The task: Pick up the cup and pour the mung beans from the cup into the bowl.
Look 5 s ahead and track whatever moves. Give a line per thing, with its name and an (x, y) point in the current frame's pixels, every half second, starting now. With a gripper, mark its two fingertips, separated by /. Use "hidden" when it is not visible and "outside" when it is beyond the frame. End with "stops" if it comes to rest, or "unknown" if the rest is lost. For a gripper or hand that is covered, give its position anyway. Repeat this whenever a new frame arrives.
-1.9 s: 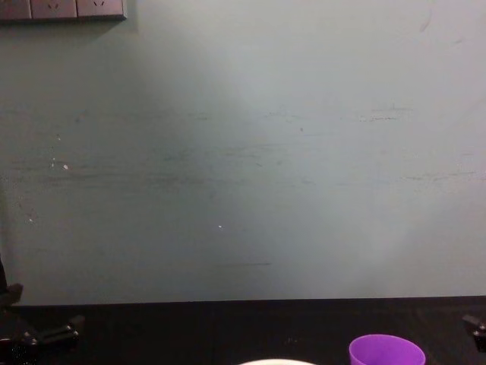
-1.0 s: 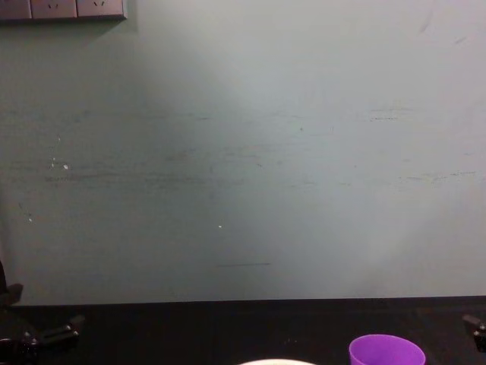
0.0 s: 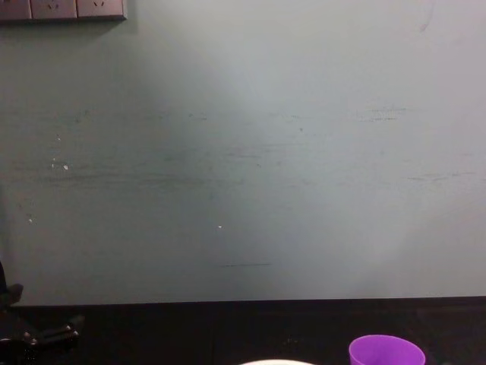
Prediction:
purple plastic cup: (387, 360) (386, 360) (384, 359) (379, 358) (378, 358) (379, 358) (379, 358) (386, 347) (412, 294) (429, 229) (431, 183)
right gripper: outside (406, 363)/(448, 356) (364, 363)/(411, 349) (351, 363)/(400, 345) (347, 363)/(393, 342) (346, 363)/(391, 343) (346, 363)/(389, 344) (351, 351)/(392, 331) (375, 282)/(412, 266) (390, 206)/(425, 195) (392, 157)/(427, 150)

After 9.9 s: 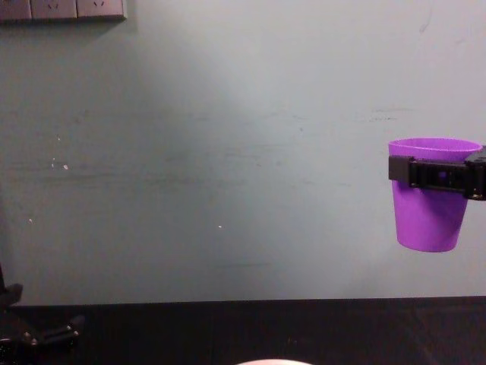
purple plastic cup: (431, 193) (431, 193) (431, 193) (431, 193) (431, 193) (431, 193) (416, 202) (399, 220) (377, 265) (358, 286) (346, 304)
right gripper: (392, 167)/(427, 160) (392, 167)/(427, 160) (392, 167)/(427, 160) (392, 167)/(427, 160) (392, 167)/(427, 160) (392, 167)/(427, 160) (377, 181)/(412, 168) (360, 206)/(394, 185) (337, 274)/(364, 227) (321, 313)/(338, 246) (317, 340)/(318, 267)

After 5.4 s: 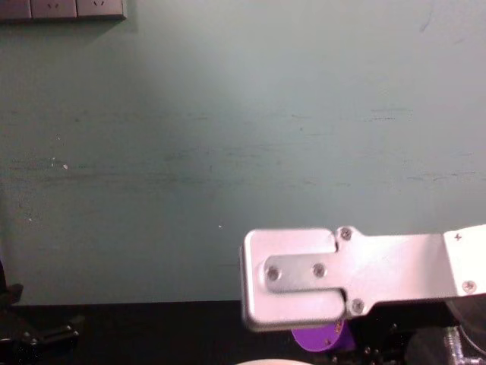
purple plastic cup: (339, 318) (340, 316) (341, 313) (342, 311) (347, 296) (369, 283) (411, 288) (430, 307) (426, 317) (428, 320) (402, 334)
mung beans: (339, 328) (335, 334) (331, 340) (327, 347) hidden hidden hidden hidden hidden hidden hidden
right gripper: (316, 360)/(305, 285) (324, 361)/(302, 287) (333, 362)/(300, 290) (341, 363)/(297, 292) (349, 346)/(298, 282) (360, 327)/(324, 263) (377, 313)/(387, 248) (389, 313)/(422, 263) (387, 321)/(421, 277) (390, 322)/(423, 280) (370, 330)/(404, 300)

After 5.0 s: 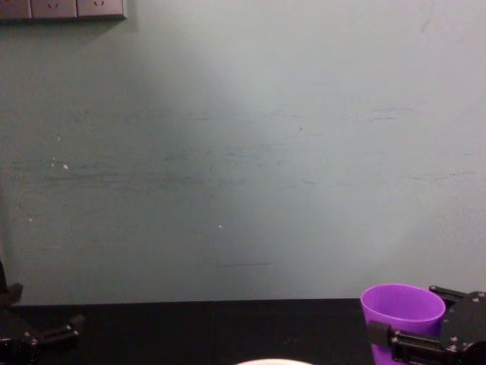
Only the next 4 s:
purple plastic cup: (402, 334) (396, 351) (396, 353) (397, 355) stops
right gripper: (370, 330)/(404, 300) (364, 356)/(399, 330) (363, 359)/(401, 331) (363, 362)/(403, 331) (365, 356)/(406, 324) (375, 313)/(417, 285) (418, 282)/(472, 266) outside outside

